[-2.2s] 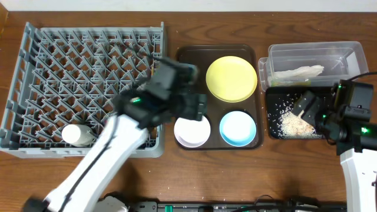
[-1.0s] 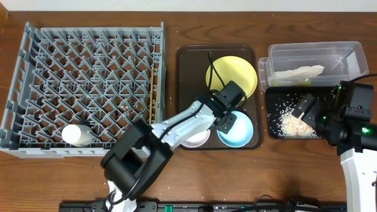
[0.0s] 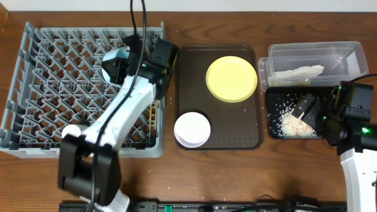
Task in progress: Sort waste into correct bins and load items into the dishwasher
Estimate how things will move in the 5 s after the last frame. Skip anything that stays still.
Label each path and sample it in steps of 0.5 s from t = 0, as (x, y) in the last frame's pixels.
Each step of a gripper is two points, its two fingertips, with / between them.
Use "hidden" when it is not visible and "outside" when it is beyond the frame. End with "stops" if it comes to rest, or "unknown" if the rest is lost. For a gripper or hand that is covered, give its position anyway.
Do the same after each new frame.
light blue bowl: (115, 66) (128, 72) (140, 80) (141, 96) stops
pinkish white bowl: (192, 130) (192, 130) (192, 130) (192, 130) (195, 129) (213, 128) (218, 126) (209, 125) hidden (106, 69) (106, 52)
robot's left gripper: (104, 64)/(105, 64) (115, 69)/(116, 69) (127, 76)/(132, 80) (158, 94)/(167, 98) (190, 120)/(191, 120) (235, 135)/(236, 135) (200, 115)/(212, 120) (204, 125)/(205, 126) (146, 86)/(147, 86) (83, 73)/(84, 73) (94, 48)/(95, 48)

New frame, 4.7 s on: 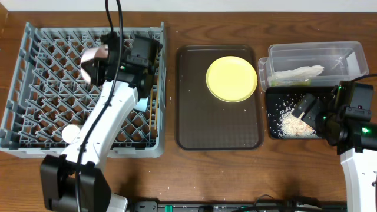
pinkish white bowl: (95, 64) (114, 44) (128, 44) (142, 50) (145, 61) stops
yellow plate: (232, 79) (232, 79) (232, 79) (232, 79) (232, 79) (232, 79) (232, 79) (232, 79) (232, 79) (228, 85) (222, 95)
robot's left gripper: (83, 65)/(84, 65) (104, 44)/(104, 44) (118, 45)/(118, 45) (129, 47)/(137, 50) (154, 50)/(163, 55) (183, 63)/(195, 69) (194, 88)/(209, 90) (194, 98)/(215, 100) (186, 99)/(207, 100) (185, 99)/(207, 100) (194, 100)/(215, 102)
robot's right gripper: (298, 105)/(324, 124) (298, 105)/(324, 124) (298, 105)/(324, 124) (298, 105)/(324, 124) (298, 105)/(324, 124) (298, 105)/(324, 124) (298, 105)/(324, 124) (287, 95)/(305, 109) (236, 99)/(248, 106) (242, 104)/(242, 104) (250, 95)/(250, 95)

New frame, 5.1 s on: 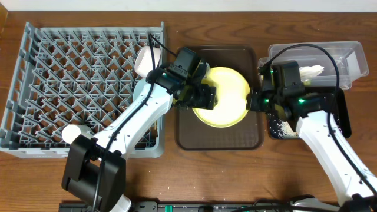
yellow plate: (220, 97) (179, 82) (138, 66) (116, 59) (121, 64) (126, 70) (130, 73) stops
robot's left gripper: (197, 99)/(217, 102) (209, 98)/(211, 98) (121, 83)/(125, 83) (105, 74)/(108, 74) (112, 76)/(124, 77) (118, 79)/(145, 83) (108, 97)/(141, 95) (86, 104)/(122, 99) (79, 108)/(113, 104) (93, 118)/(123, 116) (104, 121)/(131, 119)
robot's right gripper: (248, 97)/(248, 97) (242, 102)/(265, 102) (287, 97)/(312, 113) (294, 96)/(318, 114) stops

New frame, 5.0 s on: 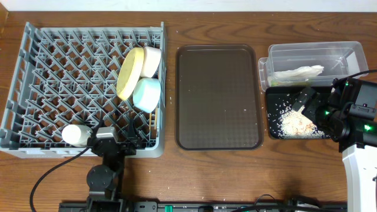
robot's right gripper: (294, 96)/(318, 114) (294, 96)/(318, 114) (294, 97)/(317, 115) (293, 93)/(327, 98) (289, 118)/(324, 119) (282, 119)/(315, 119) stops

